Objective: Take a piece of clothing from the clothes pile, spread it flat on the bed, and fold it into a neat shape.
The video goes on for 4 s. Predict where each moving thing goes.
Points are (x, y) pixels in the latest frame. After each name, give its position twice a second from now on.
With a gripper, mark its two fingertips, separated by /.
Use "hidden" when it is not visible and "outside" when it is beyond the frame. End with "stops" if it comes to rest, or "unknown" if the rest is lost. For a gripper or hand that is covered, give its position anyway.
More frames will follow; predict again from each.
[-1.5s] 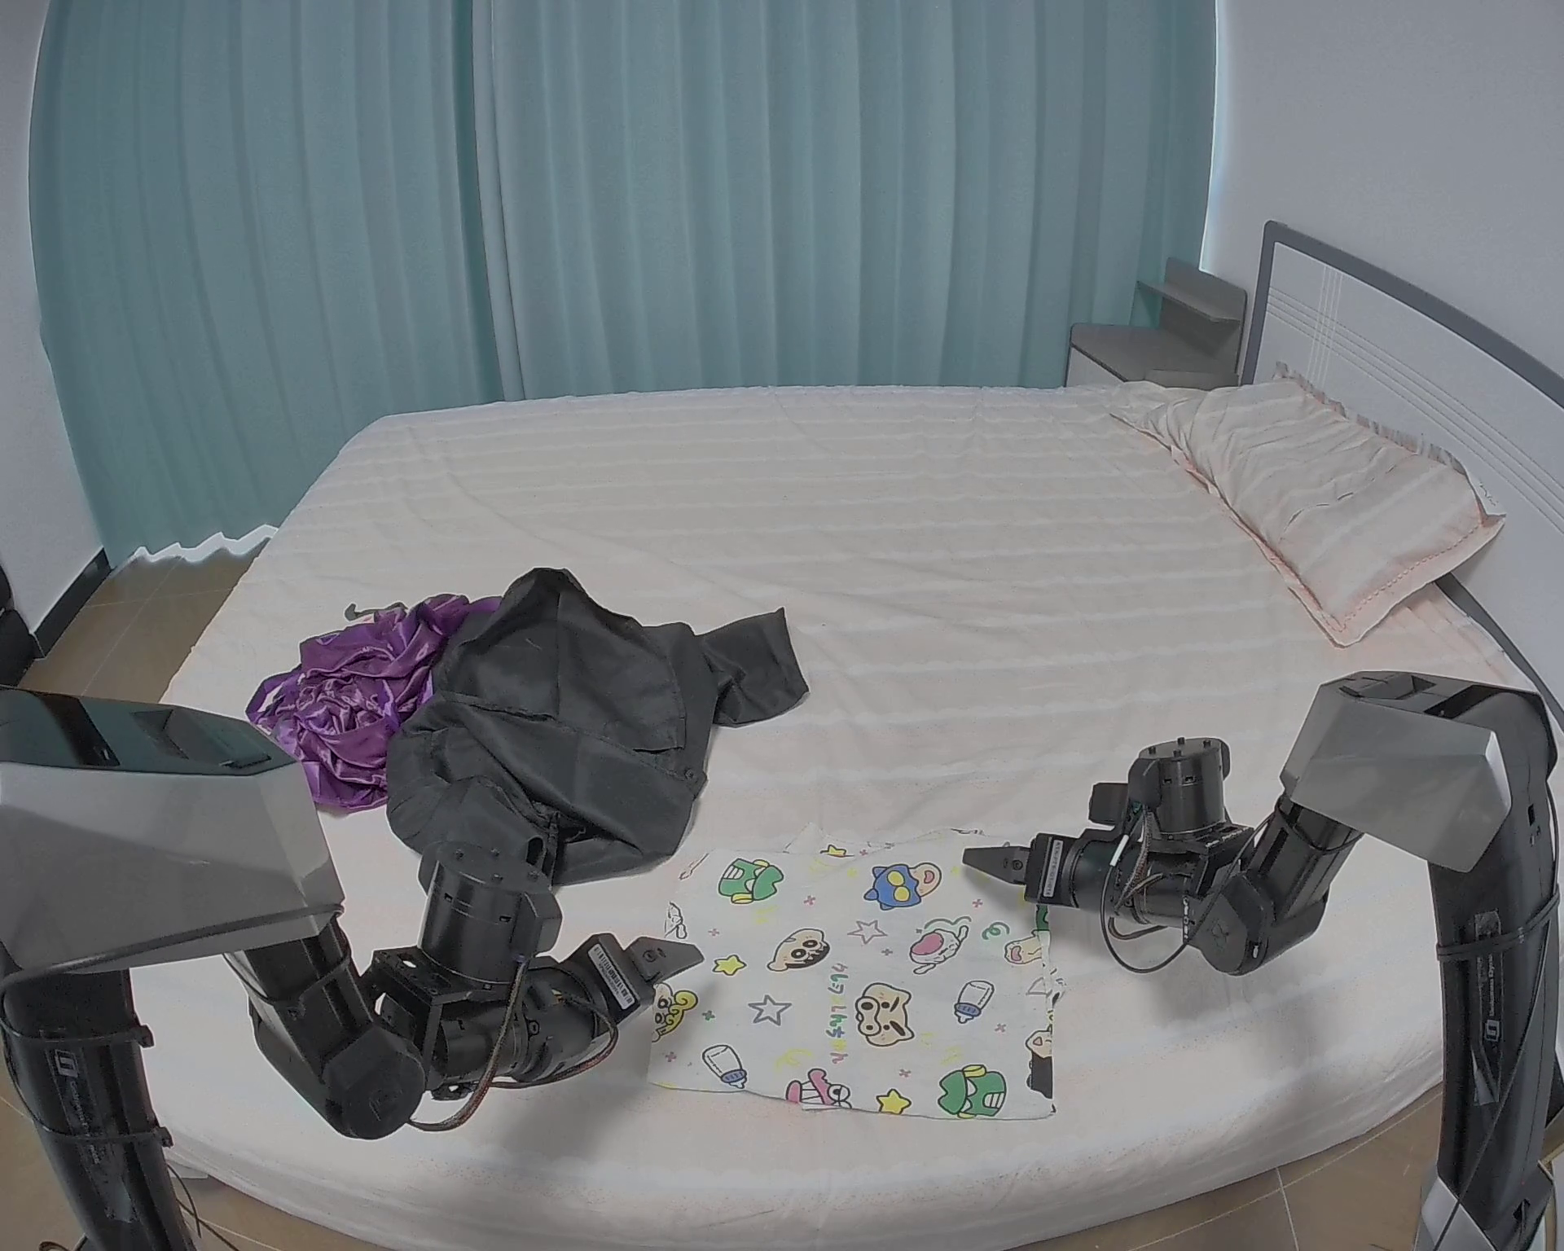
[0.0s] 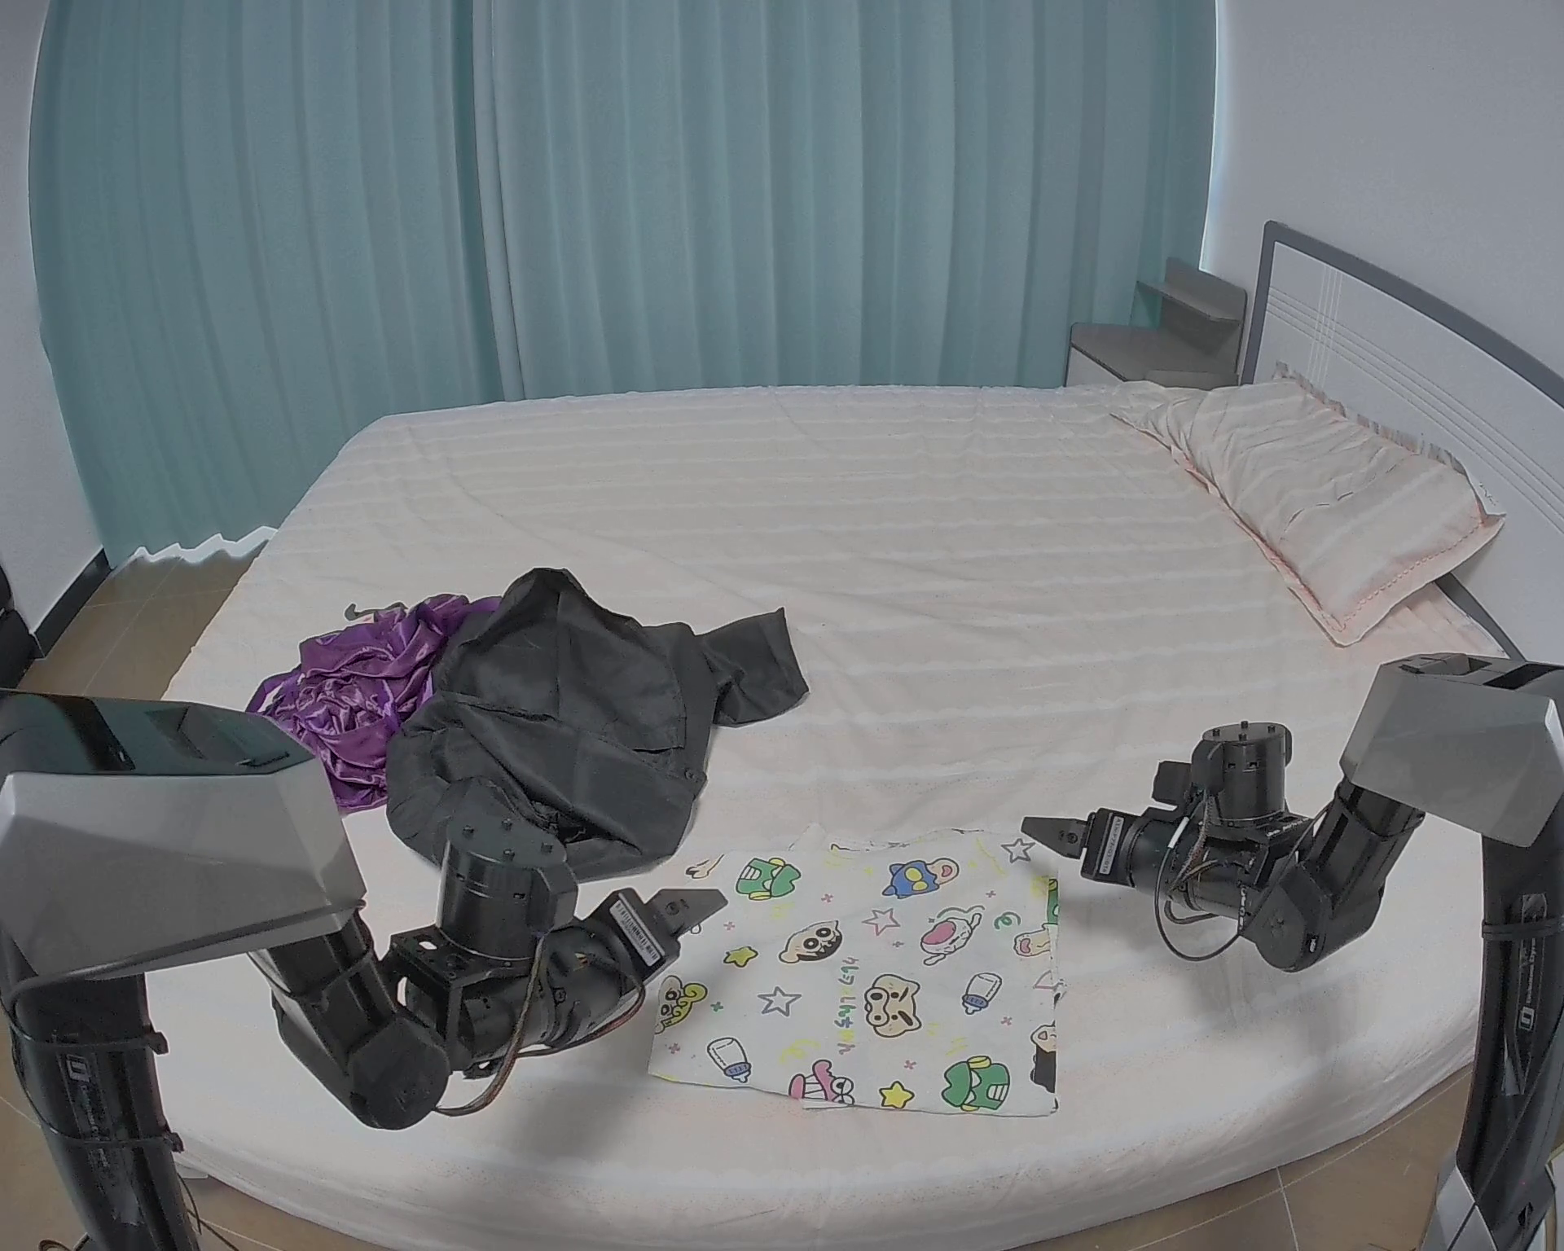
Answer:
robot's left gripper: (637, 971)/(717, 901) (682, 982)/(774, 927) (603, 894)/(689, 824) (335, 756)/(418, 675) (114, 805)/(183, 751) outside/(20, 873) outside (51, 1021)/(152, 1073) (68, 1043)/(173, 1093)
robot's right gripper: (1028, 824)/(1106, 841) (1029, 848)/(1111, 865) (1088, 827)/(1169, 847) (1243, 781)/(1312, 799) (1377, 909)/(1438, 887) (1432, 1059)/(1515, 993) (1455, 1070)/(1561, 973) (1464, 1063)/(1540, 997) (1457, 1068)/(1543, 1002)

